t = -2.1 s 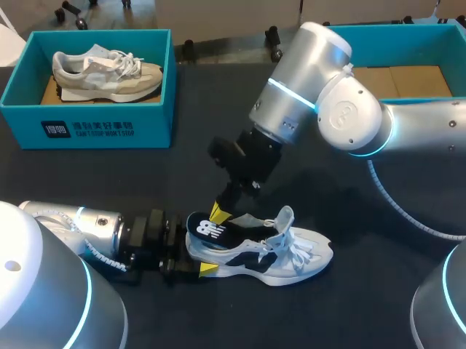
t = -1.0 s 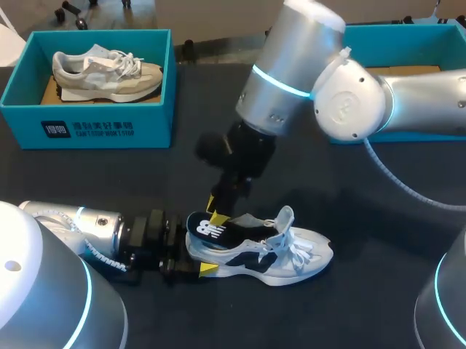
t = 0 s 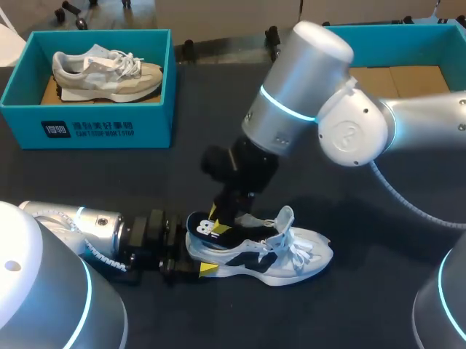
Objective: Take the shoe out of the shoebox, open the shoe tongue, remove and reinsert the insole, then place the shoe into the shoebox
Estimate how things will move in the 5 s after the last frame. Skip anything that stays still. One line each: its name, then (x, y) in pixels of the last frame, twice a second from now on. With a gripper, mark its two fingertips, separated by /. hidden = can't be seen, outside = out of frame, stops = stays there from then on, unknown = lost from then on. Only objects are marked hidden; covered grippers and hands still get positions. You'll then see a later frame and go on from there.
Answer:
robot's right gripper: (216, 232)/(214, 222) (211, 238)/(210, 236) (214, 237)/(214, 237) (230, 216)/(230, 216) (245, 197)/(244, 195) (258, 183)/(250, 176) (243, 197)/(236, 191) (234, 208)/(227, 203) (228, 213)/(221, 209) (224, 220)/(217, 218) (221, 224)/(215, 222)

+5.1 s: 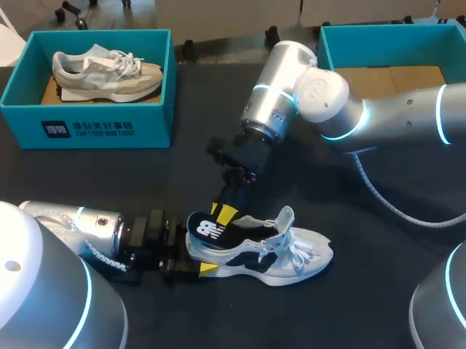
black insole: (253, 242) (253, 242) (251, 241) (249, 240) (247, 239) (246, 239) (244, 238) (236, 232) (228, 226) (222, 211) (217, 194)
robot's right gripper: (221, 225)/(215, 223) (222, 227)/(216, 226) (219, 225)/(219, 225) (213, 222)/(211, 222) (215, 227)/(209, 224) (214, 235)/(208, 232) (212, 241)/(208, 238) (217, 237)/(214, 236) (202, 224)/(201, 224) (196, 214)/(195, 213) (186, 189)/(185, 189)

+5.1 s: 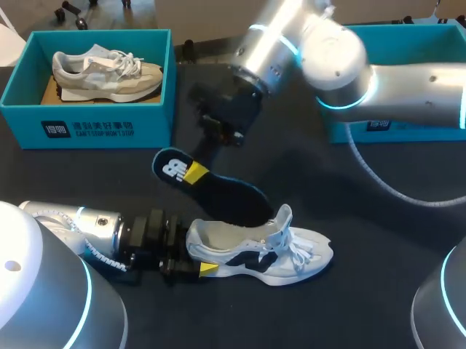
black insole: (216, 190) (226, 177) (222, 156) (241, 152) (254, 141) (261, 129) (267, 135) (269, 137) (278, 138) (290, 138) (301, 136)
robot's right gripper: (187, 183)/(186, 182) (201, 167)/(200, 166) (198, 146)/(197, 145) (226, 131)/(225, 131) (229, 122)/(229, 121) (243, 110)/(242, 109) (245, 114)/(245, 113) (243, 111)/(243, 110) (256, 111)/(255, 111) (269, 107)/(268, 106) (280, 99)/(279, 99)

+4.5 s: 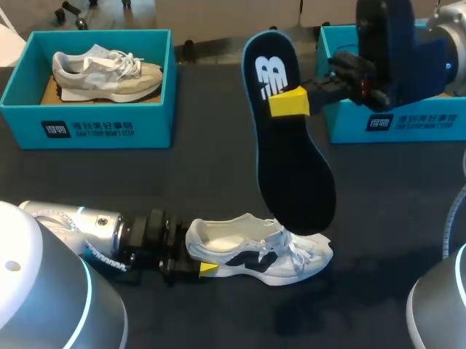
black insole: (290, 138) (301, 136) (310, 134) stops
robot's left gripper: (219, 236)/(217, 266) (219, 236)/(217, 266) (219, 236)/(217, 266) (219, 235)/(216, 267) (215, 230)/(212, 265) (211, 225)/(205, 260) (203, 221)/(194, 256) (202, 218)/(193, 253) (202, 213)/(190, 249) stops
robot's right gripper: (269, 107)/(268, 106) (280, 99)/(279, 99) (290, 100)/(289, 100) stops

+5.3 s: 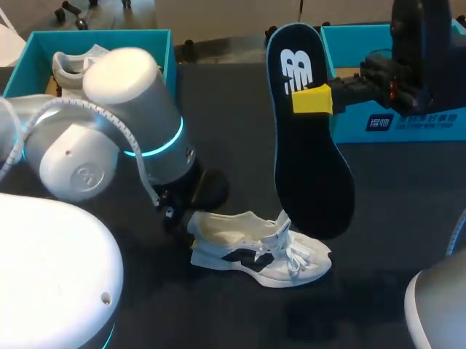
white sneaker with black logo: (258, 249) (258, 249) (258, 249) (258, 248) (259, 245) (258, 240) (232, 245) (216, 253) (206, 264) (215, 270) (223, 274)
robot's left gripper: (207, 209)/(194, 244) (224, 197)/(212, 234) (248, 199)/(239, 236) (255, 210)/(250, 233) (253, 225)/(253, 227) (252, 218)/(252, 220) (232, 223)/(231, 224) (219, 223)/(218, 224) (217, 241)/(215, 241) (226, 248)/(224, 248) (237, 252)/(235, 252)

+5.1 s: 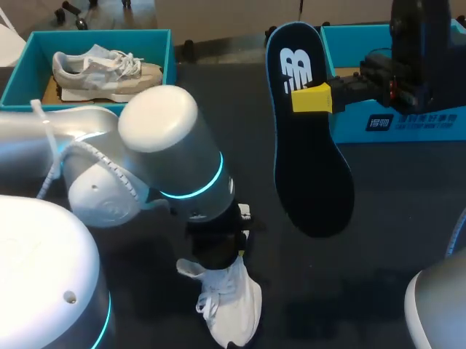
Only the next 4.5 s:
white sneaker with black logo: (224, 274) (233, 270) (234, 269) stops
robot's left gripper: (239, 253)/(237, 253) (250, 253)/(248, 253) (255, 252)/(253, 252) (255, 251)/(254, 251) (266, 250)/(249, 249) (281, 219)/(241, 227) (268, 174)/(235, 199) (251, 129)/(232, 168) (242, 99)/(235, 141) (237, 98)/(236, 139)

